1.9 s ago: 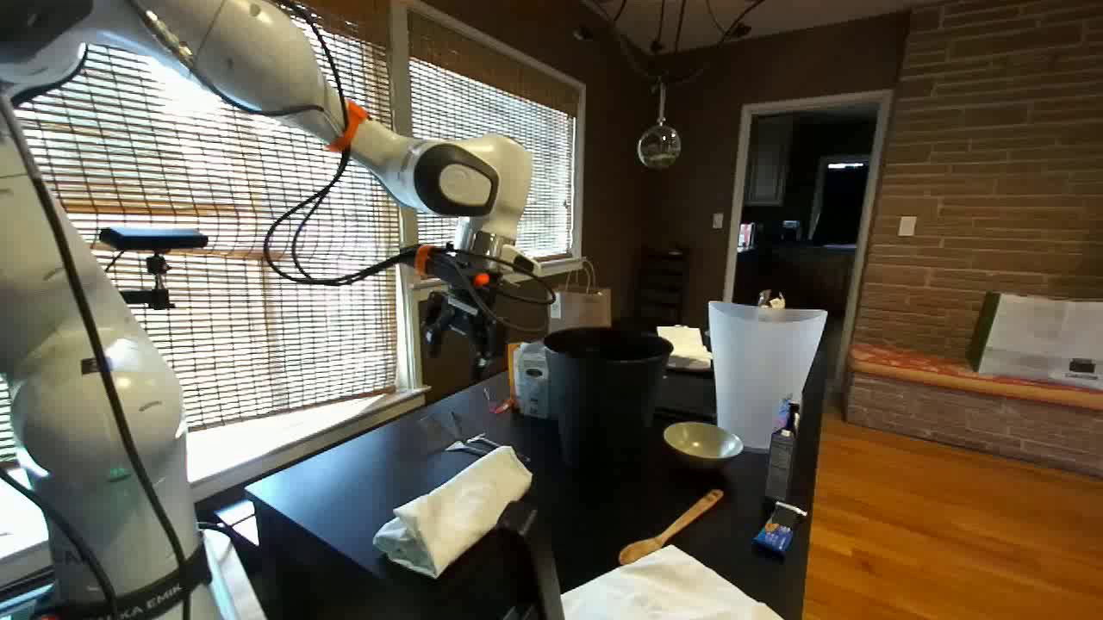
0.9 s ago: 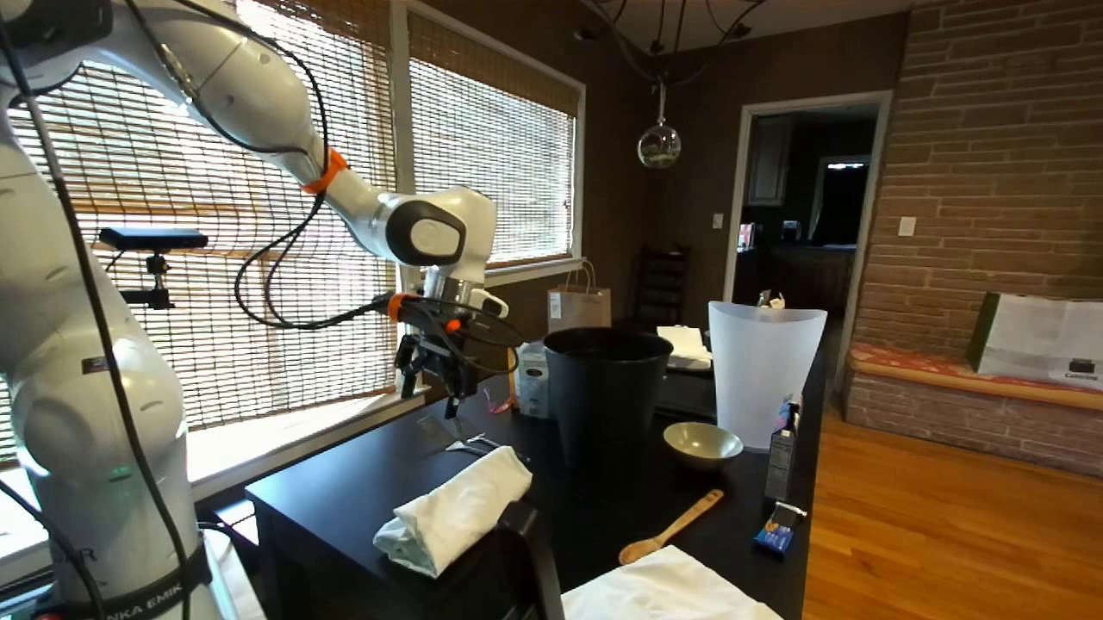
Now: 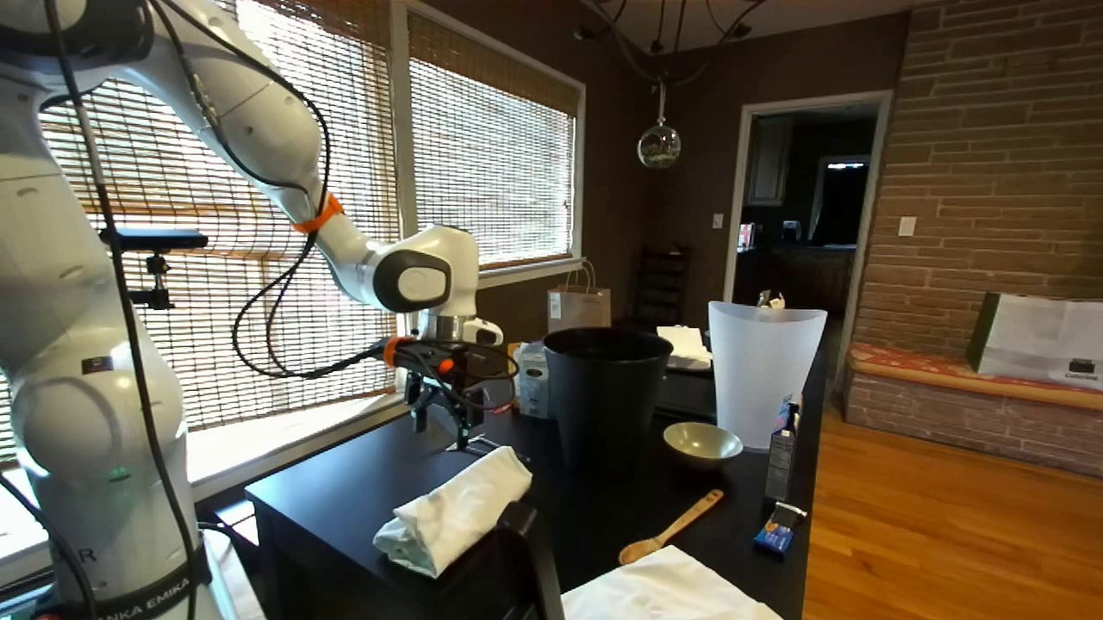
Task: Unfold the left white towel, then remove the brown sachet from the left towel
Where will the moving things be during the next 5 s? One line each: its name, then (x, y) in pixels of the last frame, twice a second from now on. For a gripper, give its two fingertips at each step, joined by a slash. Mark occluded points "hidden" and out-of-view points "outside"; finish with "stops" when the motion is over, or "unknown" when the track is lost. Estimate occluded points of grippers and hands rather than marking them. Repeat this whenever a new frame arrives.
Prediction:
white towel: (453, 512) (453, 512) (453, 512) (453, 512) (453, 512) (455, 518) (462, 529) (473, 535) stops
gripper: (462, 446)/(424, 432) (474, 462)/(437, 452) (472, 479)/(435, 472) (466, 495)/(428, 490) (464, 503)/(443, 501) (479, 506)/(478, 506) (513, 524)/(504, 524) (533, 522)/(507, 520) (506, 537)/(479, 518) (495, 526)/(470, 499) (483, 516)/(458, 486)

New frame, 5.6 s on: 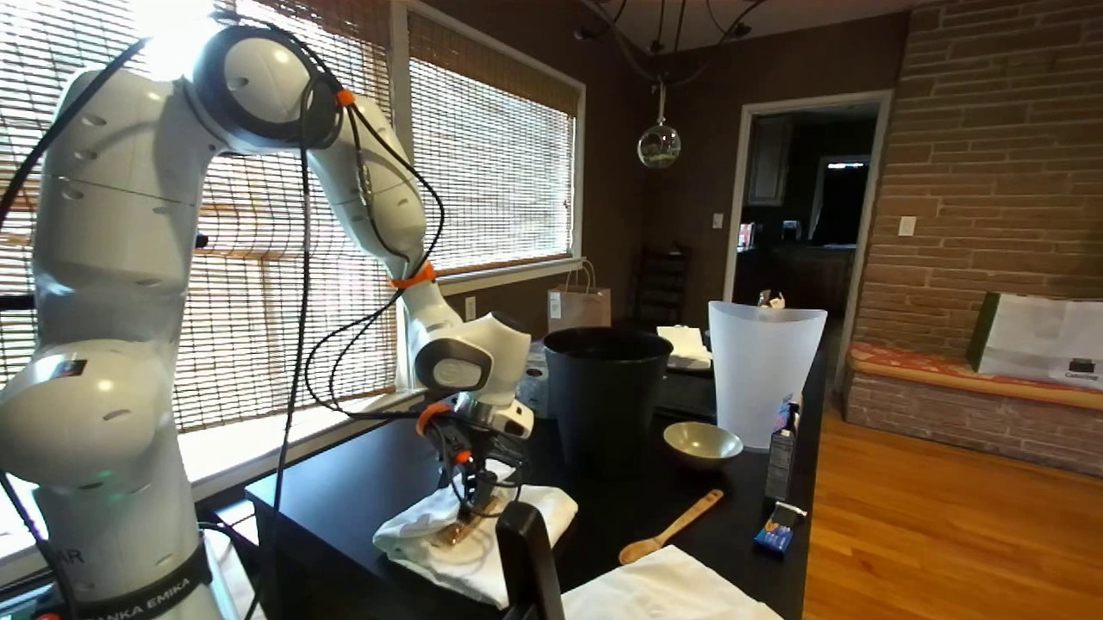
white towel: (474, 536) (470, 532) (466, 527) (456, 515) (447, 515) (438, 515) stops
brown sachet: (464, 524) (464, 516) (465, 513) (463, 513) (452, 510) (440, 507) stops
gripper: (465, 514)/(445, 488) (452, 495)/(445, 487) (430, 470)/(429, 469) (395, 451)/(393, 450) (375, 443)/(372, 441) (415, 449)/(395, 431) (454, 469)/(421, 440) (463, 487)/(430, 458) (463, 486)/(432, 458) (463, 476)/(438, 456) (447, 471)/(439, 464)

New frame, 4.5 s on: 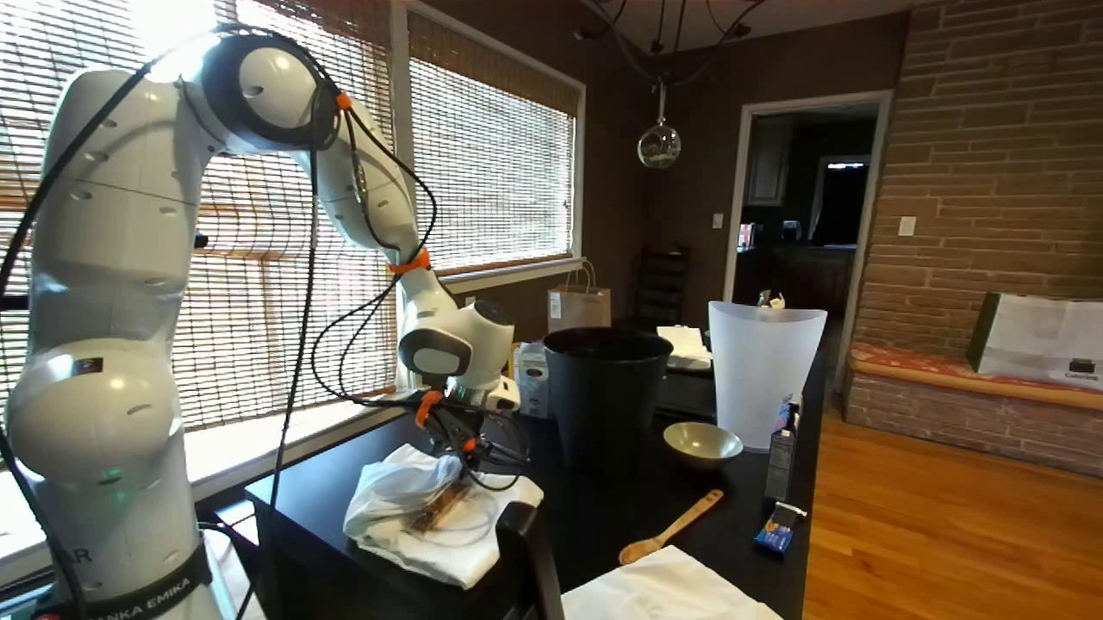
gripper: (464, 476)/(437, 455) (449, 472)/(439, 464) (421, 448)/(420, 447) (401, 445)/(396, 441) (394, 446)/(377, 425) (417, 446)/(387, 419) (442, 462)/(402, 446) (450, 488)/(409, 477) (451, 500)/(412, 488) (451, 511)/(415, 498) (444, 516)/(427, 509)

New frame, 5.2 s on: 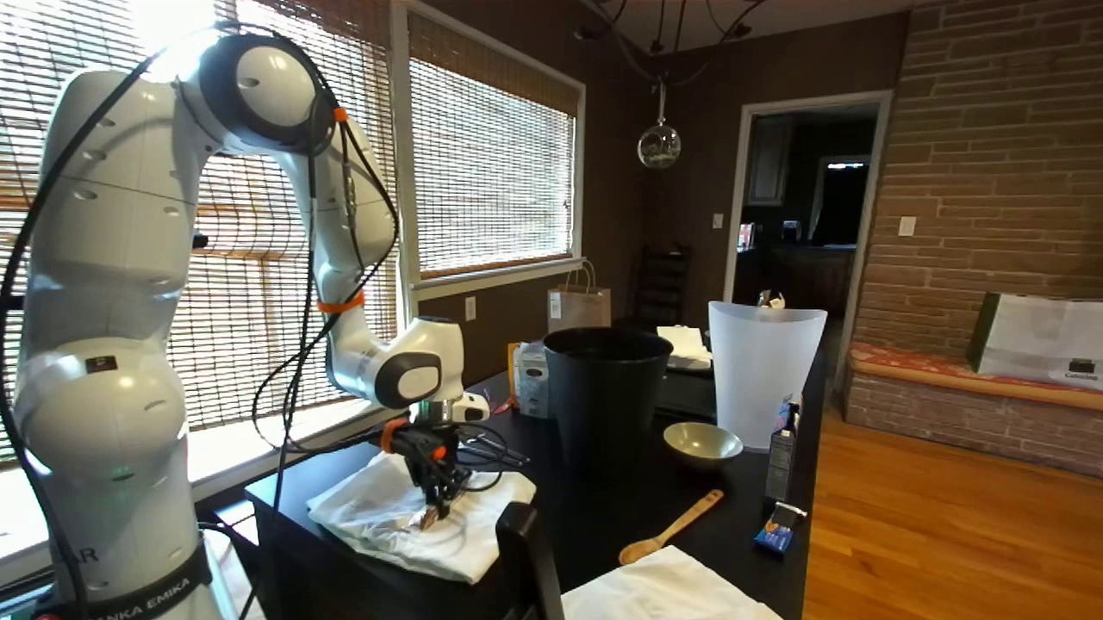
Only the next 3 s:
brown sachet: (438, 506) (483, 506) (528, 505) (551, 518) (555, 530) stops
gripper: (445, 513)/(434, 508) (473, 498)/(462, 494) (538, 502)/(526, 499) (553, 530)/(540, 528) (571, 512)/(537, 506) (570, 448)/(527, 445) (542, 409)/(501, 407)

